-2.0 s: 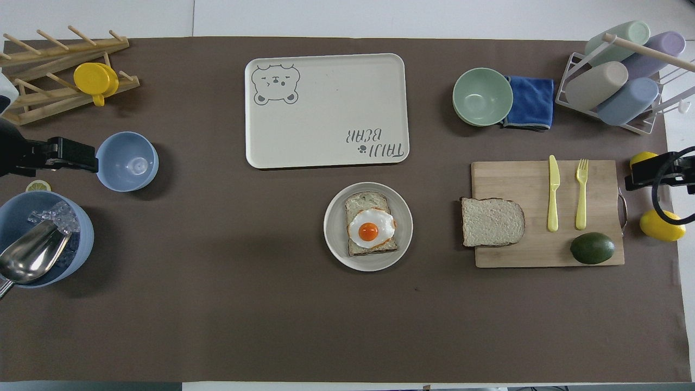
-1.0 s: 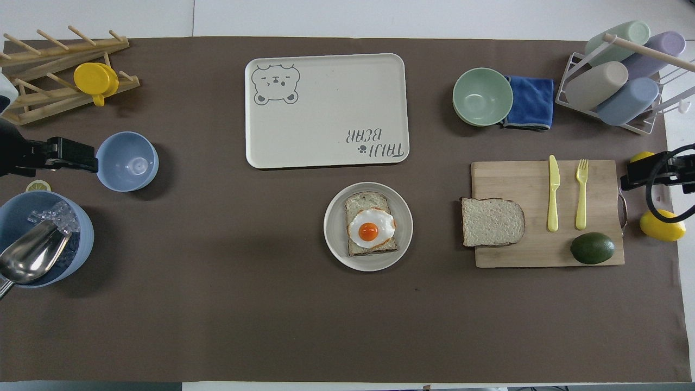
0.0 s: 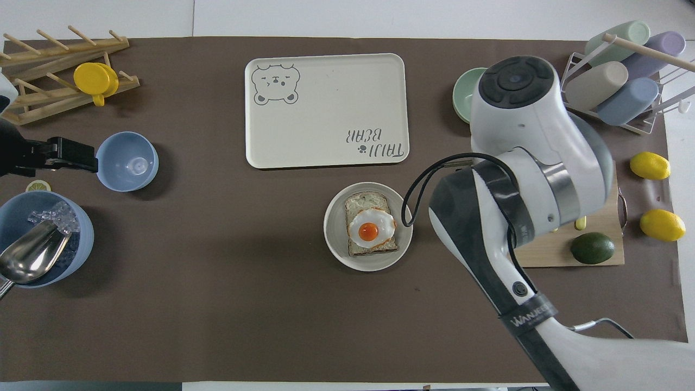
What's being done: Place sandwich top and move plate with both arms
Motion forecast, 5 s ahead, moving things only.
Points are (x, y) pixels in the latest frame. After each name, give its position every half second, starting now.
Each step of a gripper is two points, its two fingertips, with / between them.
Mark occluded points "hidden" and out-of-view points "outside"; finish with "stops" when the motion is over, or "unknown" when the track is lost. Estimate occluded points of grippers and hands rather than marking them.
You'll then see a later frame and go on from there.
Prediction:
plain bread slice: hidden (493, 222) (493, 222) (495, 222) (498, 220) (470, 210) (413, 216) (378, 226) stops
robot's left gripper: (91, 164)/(31, 168) (91, 164)/(31, 168) (91, 164)/(31, 168) (91, 164)/(31, 168) (91, 164)/(31, 168) (91, 164)/(31, 168) (86, 165)/(26, 171) (67, 166)/(7, 175) stops
robot's right gripper: (526, 192)/(475, 195) (479, 200)/(438, 202) (481, 212)/(442, 214) (491, 221)/(458, 224) (480, 223)/(470, 224) (472, 207)/(468, 208) (399, 219)/(396, 220) (365, 228)/(362, 229) (365, 228)/(362, 229) (353, 229)/(348, 230) (368, 224)/(335, 226)

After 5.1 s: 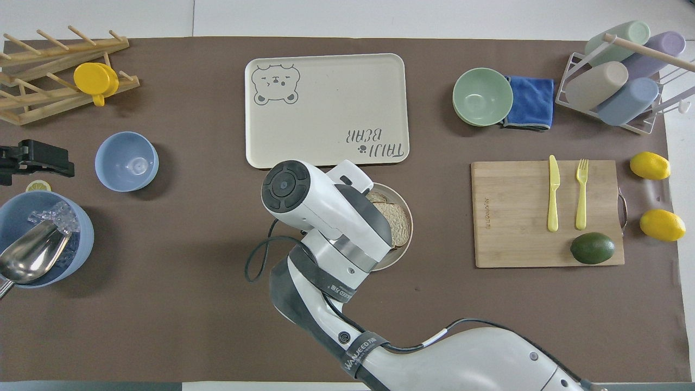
plain bread slice: (377, 227) (377, 227) (377, 227) (377, 227) (377, 227) (377, 227) (377, 227) (380, 226) (372, 210) (342, 154) (325, 109)
round white plate: (368, 226) (368, 226) (368, 226) (368, 226) (368, 226) (368, 226) (368, 226) (371, 226) (362, 213) (332, 162) (317, 118)
bread slice with fried egg: (370, 224) (370, 224) (370, 224) (370, 224) (370, 224) (370, 224) (370, 224) (373, 224) (365, 210) (337, 160) (321, 118)
robot's left gripper: (66, 168)/(7, 177) (91, 170)/(37, 179) (194, 173)/(152, 182) (297, 203)/(258, 207) (334, 213)/(297, 218) (336, 222)/(302, 226) (340, 230)/(321, 233) (334, 229)/(331, 230) (327, 220)/(325, 221) (287, 169)/(285, 170) (279, 134)/(277, 135)
robot's right gripper: (369, 224)/(332, 225) (432, 182)/(385, 177) (578, 176)/(519, 172) (650, 193)/(588, 192) (667, 193)/(607, 193) outside/(642, 180) outside/(643, 171) stops

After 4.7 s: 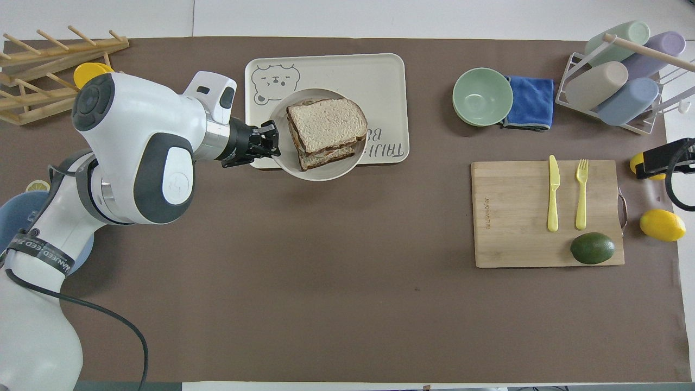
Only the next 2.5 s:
plain bread slice: (327, 125) (323, 95) (320, 89) stops
round white plate: (318, 135) (315, 104) (313, 99) stops
bread slice with fried egg: (323, 134) (319, 105) (318, 100) stops
robot's left gripper: (276, 148)/(274, 149) (279, 120)/(277, 121) (280, 113)/(278, 115) (284, 107)/(264, 123) (220, 87)/(186, 111) (144, 110)/(98, 128)

